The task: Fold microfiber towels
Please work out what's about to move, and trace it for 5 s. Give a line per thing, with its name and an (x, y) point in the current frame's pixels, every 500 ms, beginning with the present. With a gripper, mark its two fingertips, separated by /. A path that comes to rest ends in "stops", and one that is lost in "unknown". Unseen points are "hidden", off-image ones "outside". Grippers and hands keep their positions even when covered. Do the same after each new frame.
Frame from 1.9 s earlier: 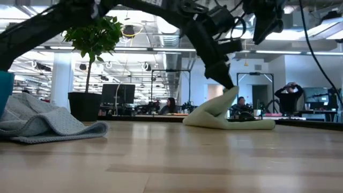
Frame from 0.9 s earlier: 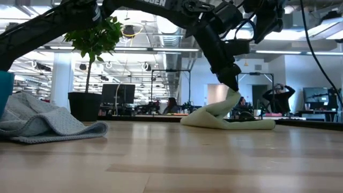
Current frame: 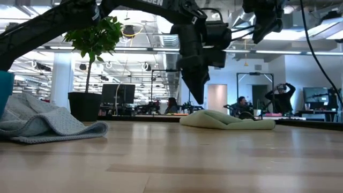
robot's left gripper: (202, 103)/(201, 103) (191, 96)/(191, 95) (181, 72)/(180, 70) (186, 68)/(186, 65) stops
robot's right gripper: (253, 40)/(255, 44) (254, 40)/(255, 43) (253, 23)/(252, 29) (253, 25)/(251, 31) (248, 38)/(246, 42) (253, 5)/(250, 11) (261, 7)/(257, 14) (258, 14)/(254, 21) (256, 15)/(253, 22) (257, 12)/(255, 19) (258, 11)/(255, 18)

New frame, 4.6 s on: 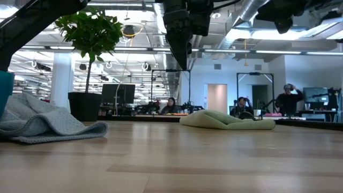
green microfiber towel: (224, 121) (224, 121) (224, 121) (224, 121) (224, 121) (224, 122) (211, 118) (195, 112) (178, 106) (128, 85) (70, 64)
robot's left gripper: (185, 69)/(184, 66) (185, 69)/(184, 66) (190, 68)/(190, 66) (191, 83)/(190, 76) (207, 102)/(208, 99) (204, 120)/(205, 125) (202, 122)/(204, 127) (178, 130)/(178, 131) (156, 99)/(156, 98) (108, 61)/(106, 60) (30, 6)/(26, 4)
robot's right gripper: (258, 11)/(255, 18) (258, 11)/(255, 18) (258, 11)/(255, 18) (258, 11)/(255, 18) (258, 11)/(255, 18) (258, 11)/(255, 18) (258, 11)/(255, 18) (258, 11)/(255, 18) (258, 11)/(255, 18) (264, 1)/(259, 10) outside/(266, 2)

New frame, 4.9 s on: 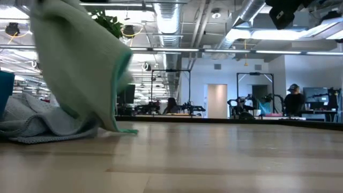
green microfiber towel: (81, 65) (23, 60) (19, 81) (17, 75) (15, 70) hidden hidden hidden hidden hidden hidden
robot's left gripper: (52, 19)/(49, 17) outside outside stops
robot's right gripper: outside/(266, 2) outside/(266, 3) outside/(266, 3) outside outside outside outside outside outside outside outside

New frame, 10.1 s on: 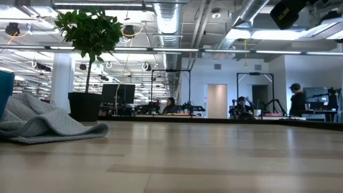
gray microfiber towel: (42, 122) (42, 122) (42, 122) (42, 122) (42, 122) (42, 122) (43, 121) (45, 120) (65, 116) (110, 107) (154, 98)
robot's left gripper: outside outside outside outside outside outside outside outside outside (62, 25)/(62, 18) (96, 42)/(97, 38)
robot's right gripper: outside outside/(262, 4) outside/(218, 4) (175, 32)/(170, 43) (118, 54)/(112, 59) (93, 112)/(90, 108) (103, 128)/(101, 121) (111, 131)/(110, 128) (138, 111)/(138, 111) (150, 77)/(150, 77) (163, 43)/(163, 43)

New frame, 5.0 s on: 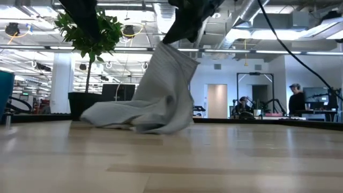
gray microfiber towel: (154, 98) (161, 101) (161, 99) (161, 98) (161, 98) (161, 98) (162, 97) (163, 97) (163, 97) (165, 99) (169, 100)
robot's left gripper: (96, 42)/(97, 38) (99, 90)/(92, 95) (102, 107)/(94, 116) (101, 109)/(94, 121) (106, 102)/(102, 116) (97, 109)/(90, 124) (101, 109)/(98, 124) (104, 105)/(103, 120) (105, 115)/(105, 124) (121, 112)/(120, 113) (141, 101)/(141, 101)
robot's right gripper: (163, 43)/(163, 43) (173, 50)/(173, 50) (169, 47)/(169, 47) (165, 43)/(165, 44) (165, 44)/(165, 44) (165, 44)/(165, 44) (165, 43)/(165, 43) (163, 42)/(163, 42) (163, 41)/(163, 42) (167, 47)/(167, 47) (173, 46)/(173, 46)

